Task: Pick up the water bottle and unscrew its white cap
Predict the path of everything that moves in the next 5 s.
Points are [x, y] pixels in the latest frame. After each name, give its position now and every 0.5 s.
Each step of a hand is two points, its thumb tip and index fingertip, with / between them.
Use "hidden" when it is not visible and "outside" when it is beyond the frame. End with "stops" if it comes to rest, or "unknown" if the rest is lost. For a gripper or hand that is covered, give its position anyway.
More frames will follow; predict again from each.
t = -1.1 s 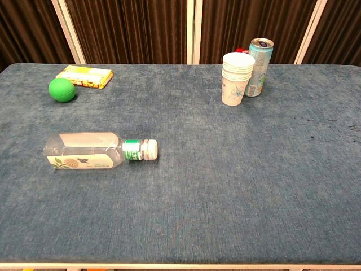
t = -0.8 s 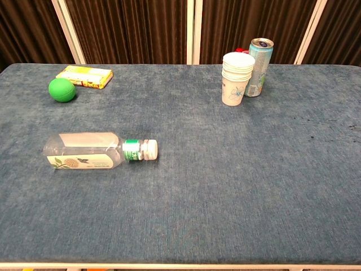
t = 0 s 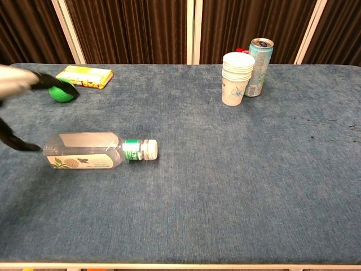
clear plastic bottle with green label: [96, 151] [96, 151] [100, 147] [119, 121] [161, 70] [174, 68] [177, 67] [179, 68] [181, 70] stops
white bottle cap: [151, 150] [151, 150] [154, 142] [173, 92] [214, 6] [230, 2] [234, 0] [236, 1] [238, 3] [239, 6] [242, 4]
left robot hand: [39, 148]/[77, 95] [76, 166]/[100, 121] [84, 161]/[95, 131] [104, 140]/[108, 104] [140, 105]/[140, 55] [155, 105]/[153, 53] [158, 104]/[155, 52] [159, 106]/[157, 54] [160, 108]/[159, 56] stops
right robot hand: outside outside outside outside outside [290, 3]/[271, 0] [288, 6]/[267, 0] [285, 9]/[263, 0] [284, 12]/[259, 0] [282, 16]/[256, 0] [285, 6]/[259, 0]

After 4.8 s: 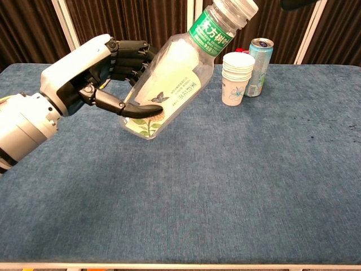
clear plastic bottle with green label: [182, 73] [184, 68] [185, 70] [187, 66] [186, 63] [186, 62] [185, 61] [180, 63] [158, 96] [135, 134] [129, 145]
white bottle cap: [239, 6] [246, 1] [245, 2] [248, 1] hidden hidden hidden hidden [308, 1] [311, 30] [296, 91]
left robot hand: [162, 110]/[161, 58] [162, 106]/[161, 54] [164, 108]/[162, 56] [165, 105]/[163, 52] [165, 103]/[162, 50] [165, 102]/[162, 49] [165, 100]/[161, 48] [161, 101]/[157, 51] [139, 123]/[142, 81] [116, 151]/[132, 115] [88, 147]/[111, 97]
right robot hand: [283, 5]/[257, 0] [288, 9]/[262, 0] [284, 5]/[259, 0] [270, 1]/[249, 0] outside outside outside outside [315, 7]/[299, 0] [318, 41]/[303, 22] [303, 101]/[287, 80]

